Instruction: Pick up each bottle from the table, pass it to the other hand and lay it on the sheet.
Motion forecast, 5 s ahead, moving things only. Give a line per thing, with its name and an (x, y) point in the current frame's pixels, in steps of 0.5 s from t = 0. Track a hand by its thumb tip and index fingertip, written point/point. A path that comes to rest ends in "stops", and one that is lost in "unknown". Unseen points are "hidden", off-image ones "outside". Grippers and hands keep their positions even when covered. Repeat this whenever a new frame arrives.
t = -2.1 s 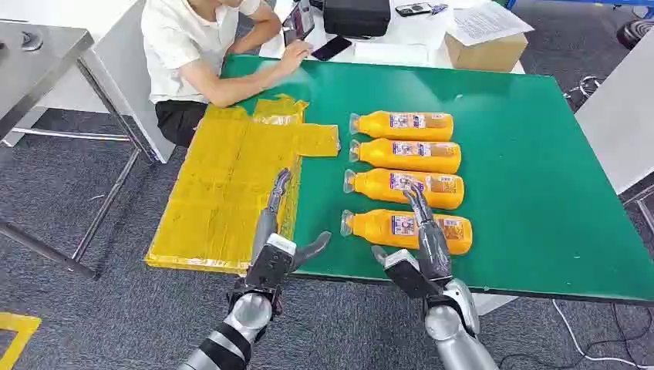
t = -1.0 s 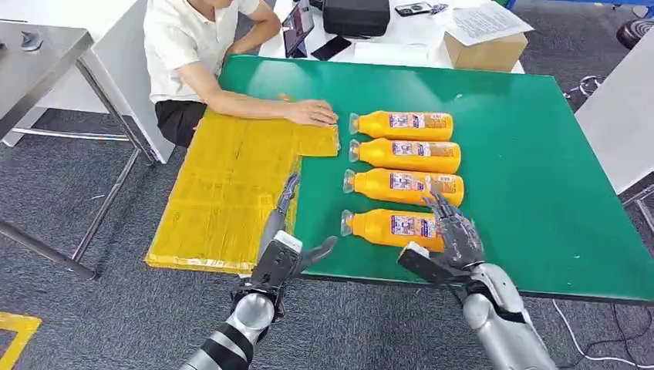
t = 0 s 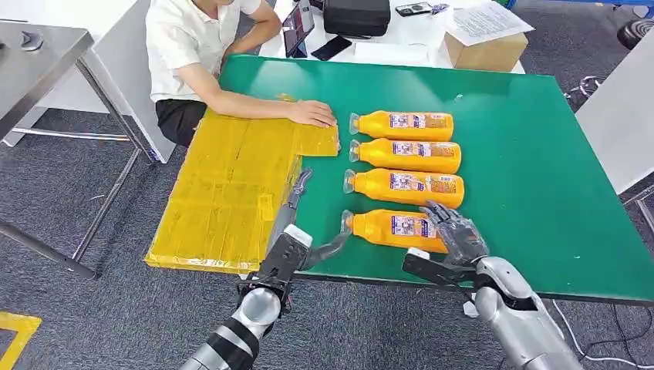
orange detergent bottle: (410, 229) (410, 228) (410, 229) (400, 227) (387, 225) (375, 223) (399, 225) (404, 216) (364, 222) (332, 240) (322, 256)
left robot hand: (346, 232)/(311, 170) (346, 236)/(312, 169) (348, 239)/(316, 169) (343, 239)/(307, 169) (337, 239)/(295, 167) (331, 238)/(283, 166) (309, 276)/(246, 192) (298, 300)/(258, 210) (307, 299)/(285, 220) (307, 287)/(287, 212) (298, 279)/(286, 197)
right robot hand: (413, 256)/(423, 205) (420, 254)/(432, 206) (431, 251)/(447, 206) (425, 258)/(441, 212) (415, 268)/(429, 220) (405, 278)/(417, 227) (415, 283)/(436, 235) (413, 278)/(442, 230) (386, 285)/(410, 230) (368, 294)/(381, 236) (365, 297)/(370, 242)
human hand on the left: (326, 105)/(336, 120) (319, 72)/(327, 79) (265, 16)/(271, 21) (271, 28)/(277, 32) (296, 57)/(301, 63) (321, 87)/(325, 93) (323, 79)/(325, 90) stops

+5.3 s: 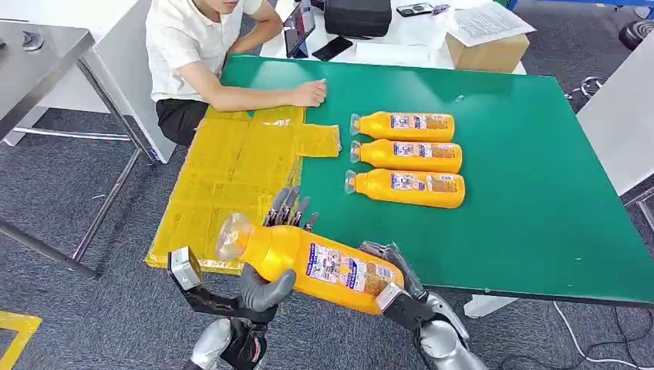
orange detergent bottle: (316, 265) (315, 262) (309, 257) (277, 239) (246, 222) (242, 211) (253, 210) (252, 211) (254, 214) stops
orange detergent bottle: (408, 187) (408, 187) (408, 187) (408, 187) (408, 187) (408, 187) (408, 187) (408, 187) (408, 187) (411, 195) (420, 216)
left robot hand: (292, 274)/(286, 188) (300, 271)/(286, 207) (292, 252)/(282, 201) (273, 234)/(252, 190) (254, 215)/(221, 179) (258, 216)/(237, 176) (276, 228)/(279, 184) (283, 229)/(291, 189) (291, 232)/(299, 189) (303, 235)/(297, 183) (320, 242)/(284, 169)
right robot hand: (363, 299)/(363, 245) (363, 299)/(344, 228) (360, 302)/(347, 216) (430, 287)/(454, 213) (500, 272)/(560, 210) (527, 248)/(608, 205) (482, 223)/(568, 198) (448, 218)/(536, 194) (437, 220)/(522, 194) (430, 230)/(500, 198) (421, 252)/(456, 209)
human hand on the left: (325, 80)/(326, 90) (325, 80)/(326, 90) (325, 81)/(326, 90) (325, 82)/(326, 91) (324, 84)/(327, 92) (324, 85)/(328, 92) (324, 85)/(327, 92) (324, 85)/(327, 92) (325, 87)/(329, 94) (335, 113)/(337, 121) (357, 172)/(354, 184)

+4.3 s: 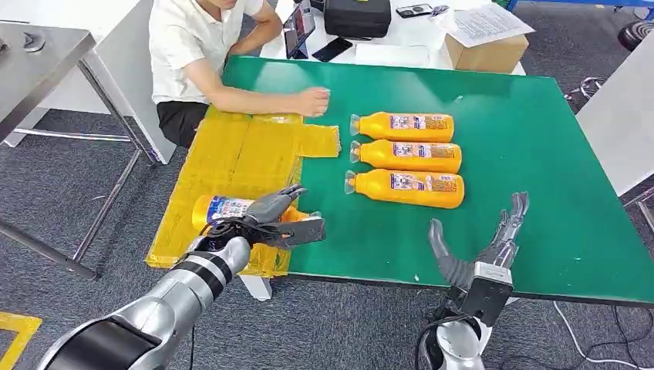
orange detergent bottle: (254, 216) (255, 217) (255, 218) (255, 218) (252, 194) (253, 159) (258, 126) (263, 110) stops
orange detergent bottle: (408, 187) (416, 207) (425, 228) (425, 230) (422, 227) (417, 224) (410, 221) (386, 219) (342, 227) (314, 249) (312, 241)
left robot hand: (296, 233)/(302, 188) (313, 239)/(289, 174) (330, 245)/(276, 160) (330, 258)/(271, 164) (330, 260)/(271, 166) (326, 258)/(275, 174) (317, 252)/(280, 187) (315, 261)/(288, 206) (318, 270)/(295, 211) (329, 263)/(302, 204) (328, 253)/(298, 209)
right robot hand: (434, 222)/(518, 194) (425, 243)/(474, 204) (415, 265)/(429, 215) (427, 260)/(449, 209) (427, 250)/(451, 205) (425, 252)/(447, 211) (425, 260)/(441, 219) (400, 267)/(416, 223) (353, 278)/(374, 229) (326, 296)/(343, 244) (321, 294)/(340, 237)
human hand on the left: (326, 89)/(330, 95) (348, 148)/(347, 159) (371, 207)/(365, 223) (366, 200)/(358, 218) (310, 185)/(299, 202) (287, 146)/(280, 161) (307, 92)/(310, 103) (324, 79)/(329, 86) stops

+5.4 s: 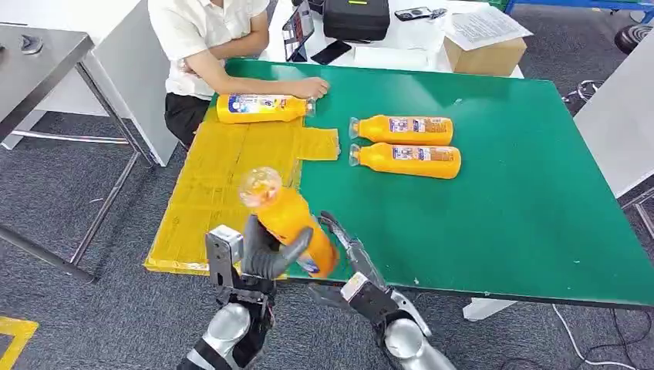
orange detergent bottle: (291, 225) (277, 197) (269, 192) (252, 214) (253, 225) (256, 229) (257, 221) (258, 202) (259, 183) (259, 164) (260, 145)
orange detergent bottle: (407, 159) (407, 159) (407, 159) (407, 159) (407, 159) (409, 175) (412, 203) (414, 212) (416, 221) (420, 218) (424, 216)
left robot hand: (310, 231)/(274, 197) (299, 213)/(274, 168) (293, 211)/(273, 165) (279, 231)/(277, 195) (305, 230)/(308, 179) (334, 221)/(333, 151) (349, 222)/(336, 139) (359, 244)/(334, 156) (369, 267)/(333, 172) (370, 271)/(336, 173) (371, 276)/(339, 175)
right robot hand: (312, 287)/(323, 214) (420, 271)/(470, 197) (452, 259)/(514, 197) (447, 225)/(501, 190) (420, 217)/(484, 189) (400, 218)/(472, 190) (399, 224)/(464, 192) (396, 236)/(445, 193) (393, 248)/(425, 194) (411, 246)/(436, 200) (429, 244)/(448, 206)
human hand on the left: (325, 80)/(330, 87) (323, 79)/(328, 86) (321, 73)/(327, 80) (307, 44)/(314, 48) (336, 90)/(343, 99) (365, 151)/(366, 165) (361, 183)/(352, 199) (328, 180)/(316, 196) (294, 178)/(280, 192) (297, 136)/(291, 147) (300, 94)/(301, 102)
human hand on the right: (188, 62)/(184, 69) (196, 78)/(195, 92) (195, 77)/(192, 92) (199, 82)/(198, 98) (198, 79)/(195, 96) (197, 76)/(192, 93) (198, 78)/(193, 94) outside outside outside outside

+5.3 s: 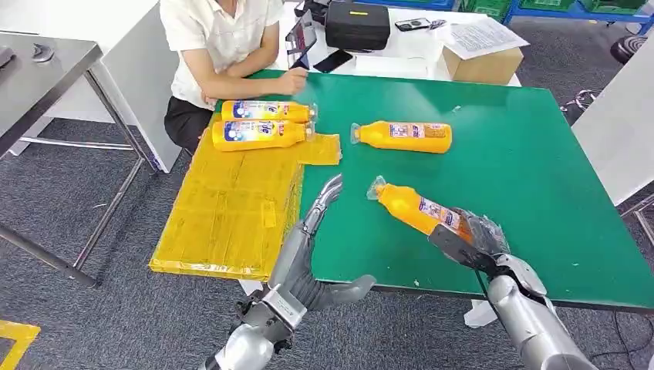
orange detergent bottle: (426, 215) (408, 222) (395, 219) (391, 210) (351, 235) (319, 248) (321, 241) (322, 233) (317, 231) (310, 223) (283, 212)
left robot hand: (372, 279)/(340, 176) (348, 264)/(318, 182) (335, 268)/(311, 202) (338, 288)/(320, 227) (338, 269)/(312, 203) (339, 248)/(301, 179) (342, 245)/(312, 180) (339, 240)/(322, 194) (331, 235)/(319, 190) (328, 227)/(315, 183) (310, 221)/(303, 178)
right robot hand: (439, 243)/(455, 210) (418, 259)/(435, 221) (400, 263)/(420, 221) (393, 254)/(414, 210) (359, 276)/(375, 227) (332, 291)/(344, 238) (329, 290)/(345, 236) (322, 295)/(344, 234) (318, 295)/(337, 222) (336, 281)/(369, 201) (446, 259)/(511, 185)
human hand on the right: (204, 90)/(205, 102) outside outside outside outside outside outside outside outside (194, 79)/(193, 89) (194, 79)/(193, 89)

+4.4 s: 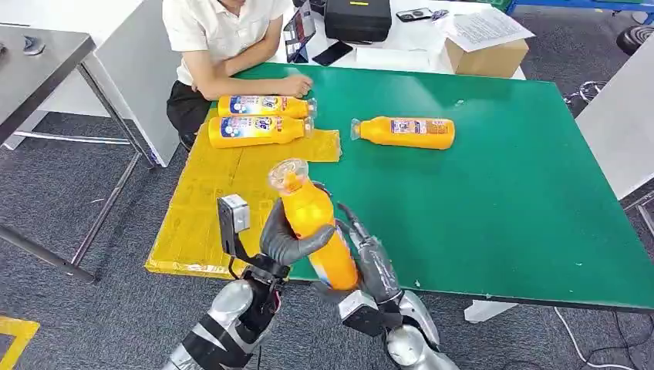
orange detergent bottle: (315, 225) (289, 214) (260, 208) (243, 214) (248, 220) (253, 223) (253, 223) (253, 223) (258, 193) (253, 161) (251, 156)
orange detergent bottle: (405, 132) (405, 132) (405, 132) (405, 132) (405, 132) (406, 155) (408, 193) (410, 231) (408, 230) stops
left robot hand: (332, 228)/(318, 184) (313, 222)/(306, 179) (291, 218)/(291, 178) (277, 230)/(282, 187) (315, 237)/(319, 174) (346, 246)/(342, 169) (357, 261)/(340, 176) (368, 277)/(338, 183) (370, 279)/(341, 184) stops
right robot hand: (314, 285)/(340, 204) (424, 264)/(483, 188) (512, 245)/(595, 174) (503, 241)/(573, 172) (489, 241)/(552, 171) (471, 249)/(524, 182) (449, 260)/(487, 199) (427, 272)/(450, 216) (422, 269)/(445, 213) (418, 261)/(437, 205) (417, 250)/(436, 203)
human hand on the left: (308, 76)/(313, 83) (306, 75)/(312, 82) (306, 75)/(311, 82) (305, 75)/(310, 82) (345, 95)/(346, 104) (358, 131)/(355, 143) (336, 166)/(331, 183) (314, 201)/(307, 223) (289, 185)/(278, 212) (272, 139)/(273, 164) (281, 104)/(286, 120)

